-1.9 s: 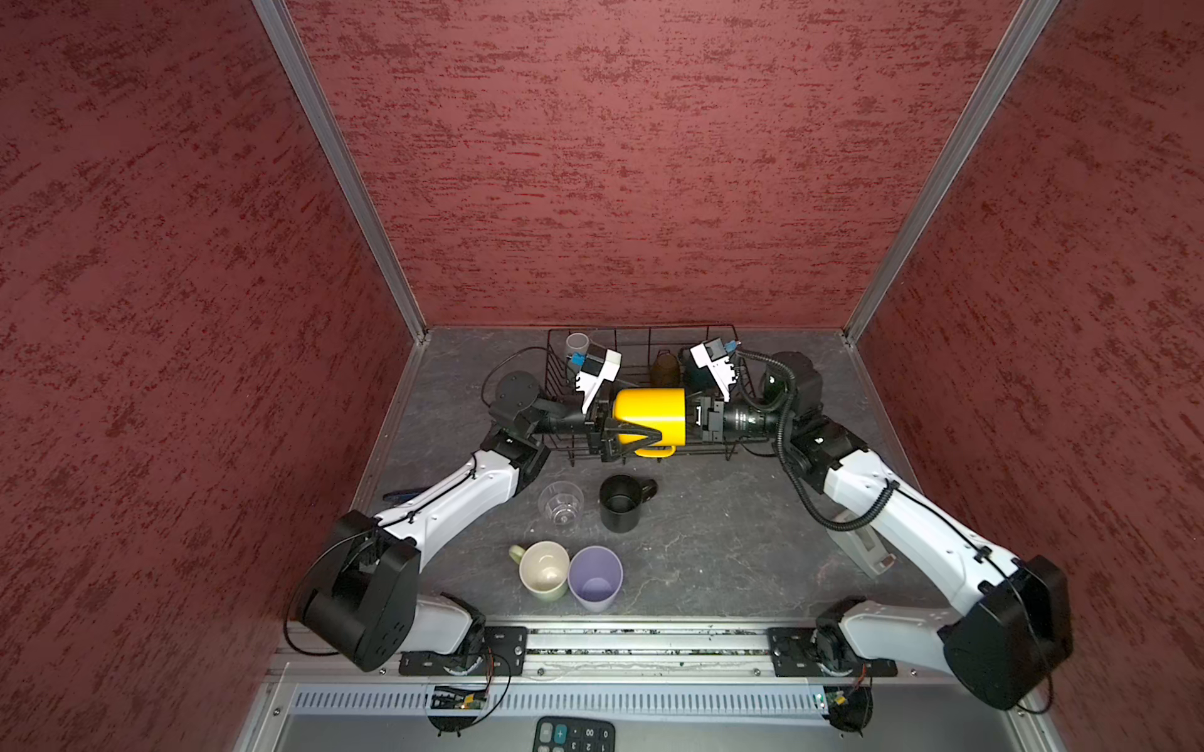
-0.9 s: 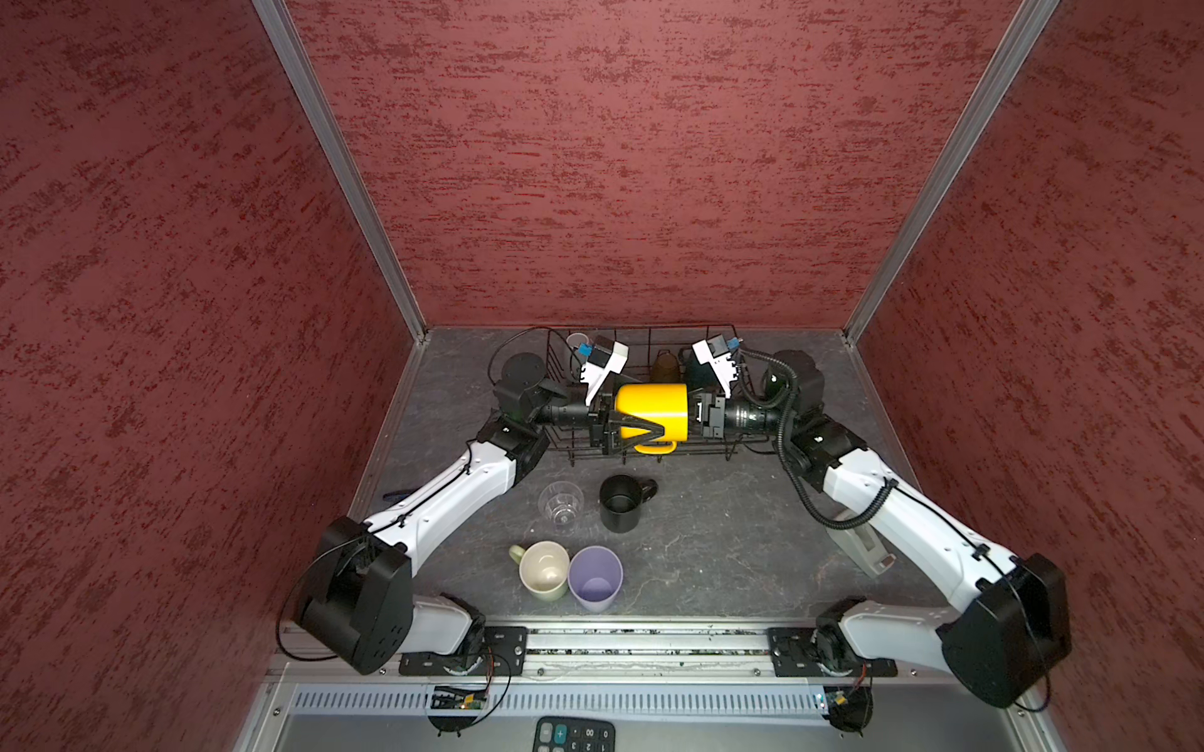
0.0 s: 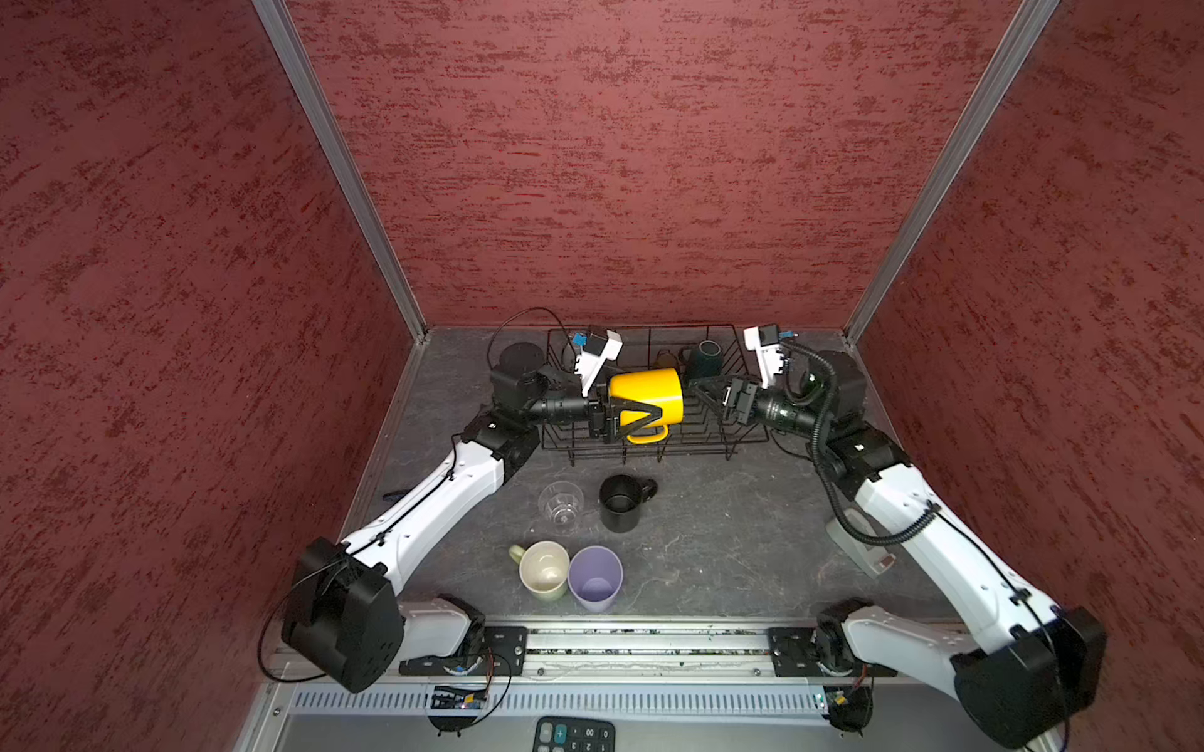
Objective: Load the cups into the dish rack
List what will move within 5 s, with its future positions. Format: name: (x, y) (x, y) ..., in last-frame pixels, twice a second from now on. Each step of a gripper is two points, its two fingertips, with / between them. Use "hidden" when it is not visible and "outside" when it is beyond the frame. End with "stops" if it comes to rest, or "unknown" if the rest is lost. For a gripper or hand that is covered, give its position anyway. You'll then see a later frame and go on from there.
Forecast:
yellow mug: (645, 400) (668, 372) (683, 384) (694, 393) (693, 394) (695, 401) (697, 405) (698, 406) (702, 405) (711, 404) (715, 402)
robot's left gripper: (650, 383)/(660, 412) (660, 363)/(684, 375) (682, 377)/(714, 387) (683, 378)/(717, 389) (682, 382)/(716, 394) (690, 388)/(723, 401) (693, 392)/(725, 407) (691, 394)/(722, 410) (691, 394)/(725, 410) (698, 395)/(735, 413) (686, 359)/(727, 377)
robot's right gripper: (691, 383)/(707, 383) (740, 378)/(774, 389) (751, 383)/(788, 395) (755, 390)/(793, 400) (754, 393)/(792, 402) (753, 398)/(791, 407) (754, 398)/(792, 409) (765, 396)/(803, 409) (767, 396)/(805, 409) (768, 396)/(805, 409) (776, 389)/(813, 401)

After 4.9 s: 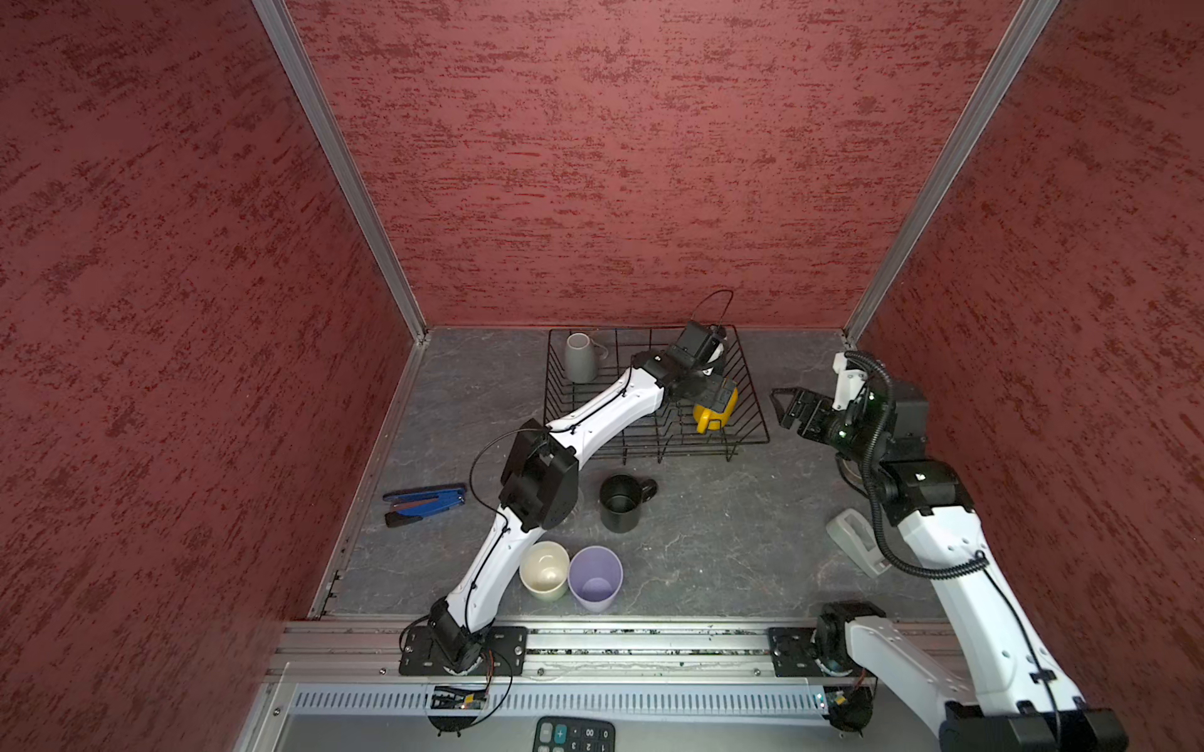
black mug: (623, 502) (623, 502) (623, 502) (623, 502) (617, 500) (616, 500) (616, 502) (618, 504) (640, 504) (683, 497) (711, 456)
robot's left gripper: (689, 375)/(729, 394) (657, 316)/(704, 333) (515, 327)/(563, 323) (474, 351)/(520, 341) (470, 354)/(514, 343) (469, 356)/(512, 344) (468, 356)/(510, 344) (467, 356)/(509, 343) (466, 356)/(508, 343) (472, 351)/(513, 341) (505, 344)/(544, 346)
robot's right gripper: (773, 392)/(811, 405) (768, 390)/(798, 398) (688, 461)/(717, 461) (647, 498)/(673, 498) (633, 492)/(657, 492) (623, 486)/(643, 486) (625, 493)/(642, 492) (634, 493)/(641, 493) (653, 498)/(657, 498) (708, 503)/(712, 504) (748, 455)/(752, 456)

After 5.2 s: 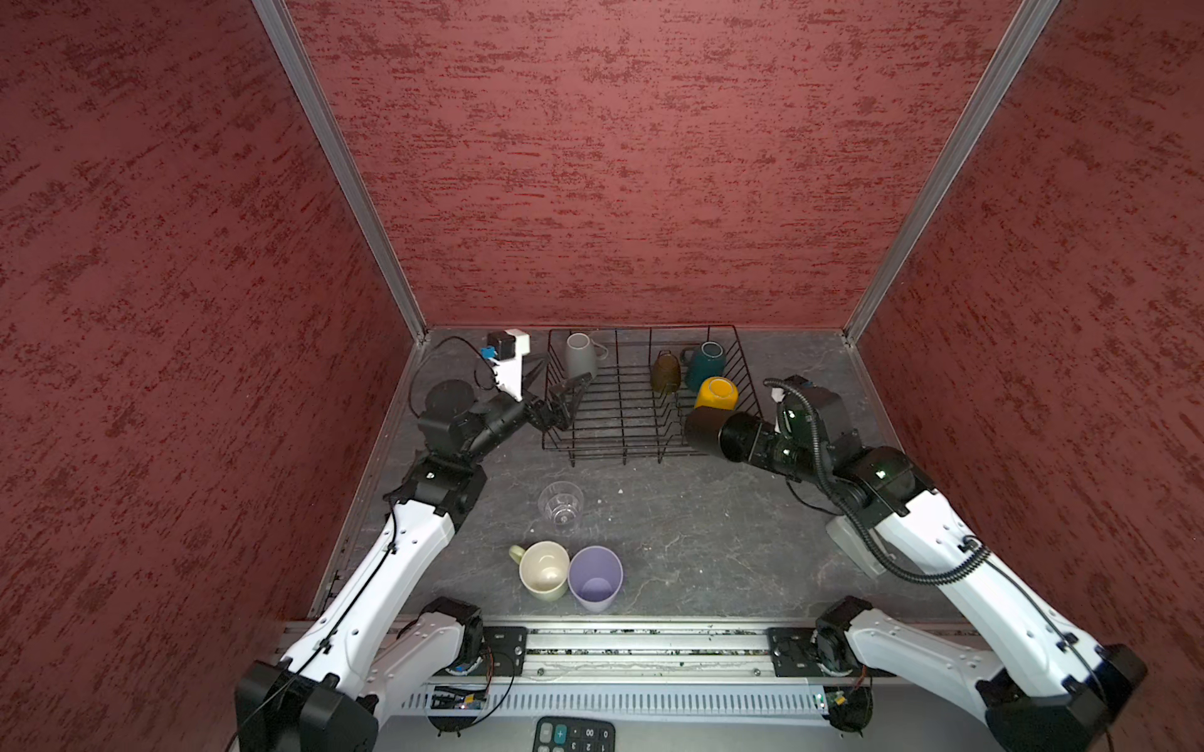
black mug: (717, 432) (703, 412) (687, 405) (679, 409) (668, 412) (662, 414) (662, 415) (660, 410) (651, 389) (640, 363) (649, 371)
robot's left gripper: (550, 355)/(589, 376) (612, 379)/(634, 427) (639, 382)/(651, 435) (657, 382)/(664, 437) (669, 382)/(674, 439) (676, 390)/(678, 442) (678, 395)/(678, 442) (675, 389)/(679, 436) (654, 365)/(669, 403) (633, 346)/(657, 369) (641, 363)/(670, 377)
robot's right gripper: (738, 438)/(742, 440) (719, 415)/(721, 416) (698, 410)/(699, 411) (688, 412)/(689, 413) (677, 418)/(678, 419) (671, 417)/(671, 419) (669, 420)/(669, 421) (669, 416)/(670, 418) (687, 399)/(694, 409) (720, 389)/(739, 406) (747, 384)/(780, 400)

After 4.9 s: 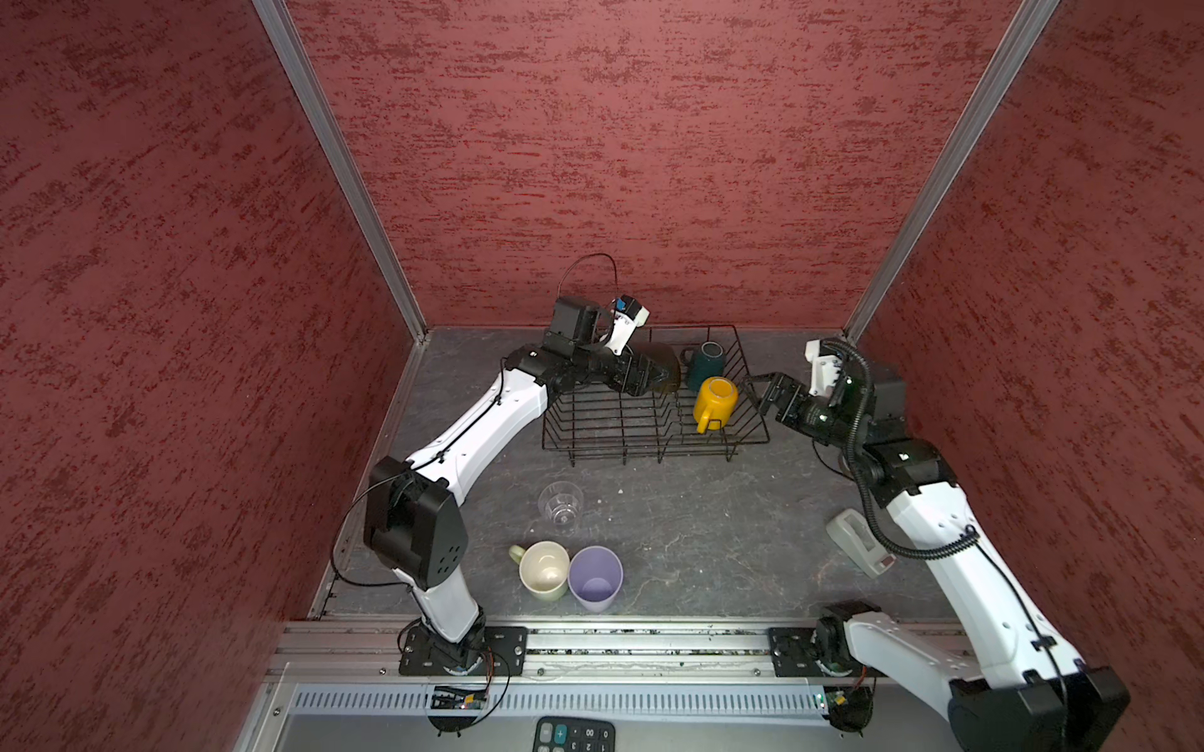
black mug: (649, 368) (651, 380) (652, 388) (654, 392) (657, 397) (658, 397) (668, 400) stops
robot's left gripper: (638, 359)/(666, 374) (649, 375)/(679, 387) (654, 389)/(684, 400) (653, 399)/(684, 410) (653, 400)/(683, 411) (655, 400)/(685, 412) (656, 401)/(691, 416) (641, 355)/(683, 371) (595, 331)/(639, 340) (492, 352)/(540, 351) (474, 360)/(519, 352)
robot's right gripper: (743, 381)/(774, 398) (748, 388)/(784, 403) (747, 401)/(782, 416) (749, 402)/(785, 416) (749, 406)/(784, 420) (748, 406)/(784, 421) (747, 405)/(783, 419) (751, 399)/(786, 412) (723, 410)/(750, 414) (652, 499)/(678, 487) (619, 555)/(645, 540)

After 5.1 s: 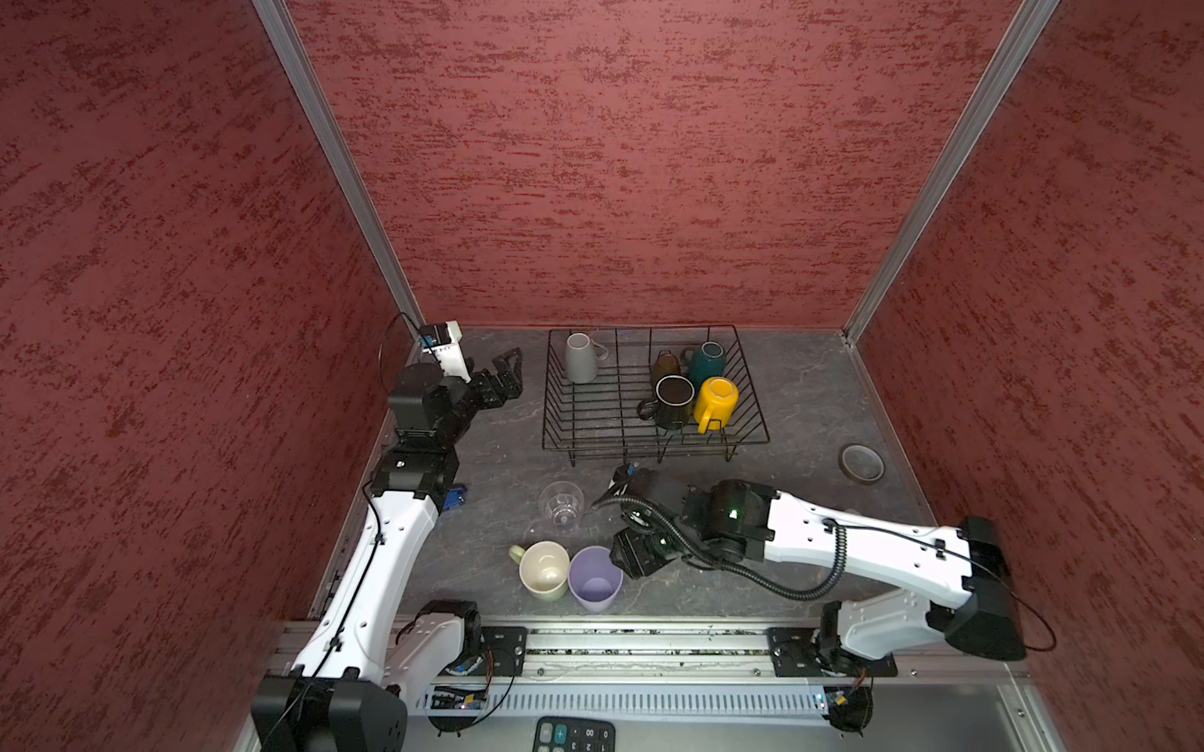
lavender plastic cup: (595, 577) (600, 573) (615, 558) (670, 502) (676, 458) (671, 418) (670, 406) (654, 414) (644, 416) (641, 422) (641, 427)
robot's left gripper: (473, 359)/(518, 352) (473, 359)/(518, 352) (473, 360)/(518, 352) (479, 363)/(523, 357) (550, 372)/(580, 393) (597, 398)/(615, 441) (619, 392)/(629, 439) (637, 397)/(640, 448) stops
robot's right gripper: (612, 559)/(638, 545) (606, 566)/(626, 556) (627, 553)/(629, 552) (695, 511)/(698, 510) (713, 415)/(715, 416) (692, 393)/(693, 393) (689, 403)/(690, 403) (666, 415)/(667, 415) (658, 414)/(658, 414) (656, 420)/(656, 420) (654, 425)/(654, 425)

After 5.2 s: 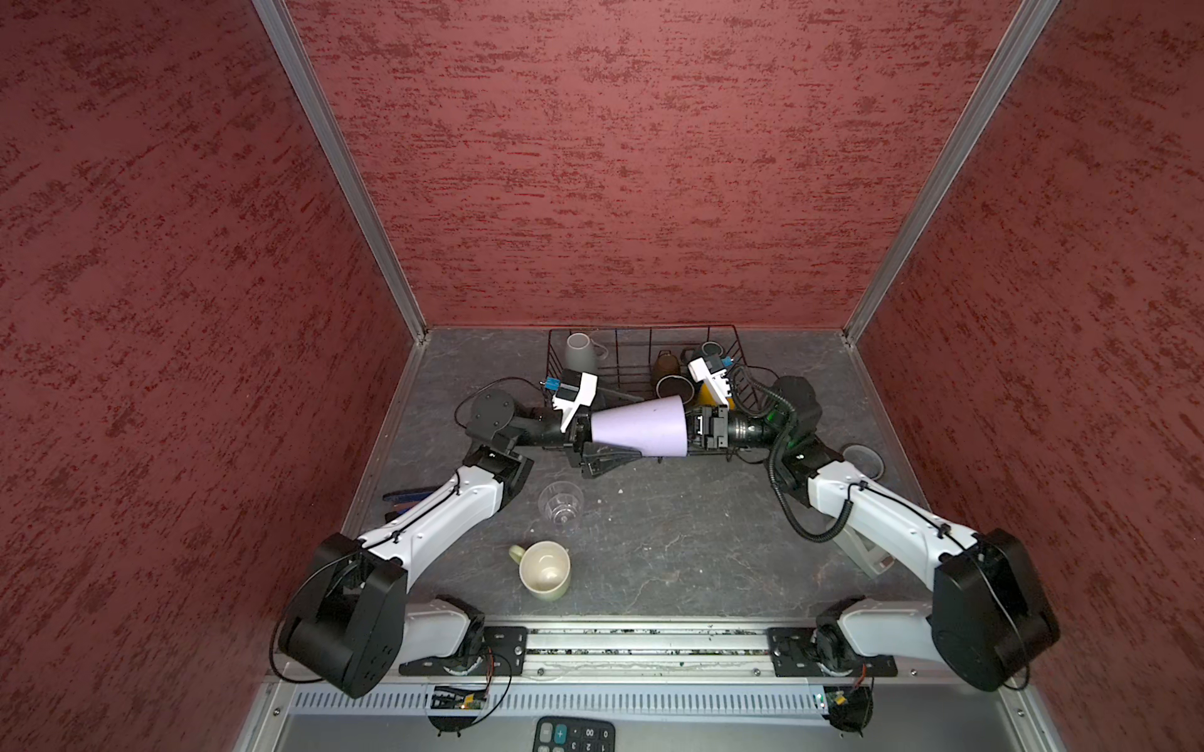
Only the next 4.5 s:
lavender plastic cup: (641, 427) (640, 429) (638, 423) (637, 407) (626, 361) (621, 332) (625, 347) (628, 362) stops
robot's left gripper: (644, 403)/(641, 454) (640, 403)/(637, 456) (637, 404)/(635, 446) (633, 393)/(636, 431) (606, 340)/(626, 366) (605, 323)/(634, 334) (610, 335)/(639, 346) (614, 349)/(641, 362) (613, 356)/(639, 367) (603, 357)/(637, 370)
robot's right gripper: (654, 424)/(654, 425) (652, 427)/(651, 427) (649, 424)/(649, 424) (646, 420)/(644, 422) (699, 375)/(722, 384) (715, 381)/(749, 390) (713, 391)/(747, 399) (710, 399)/(743, 408) stops

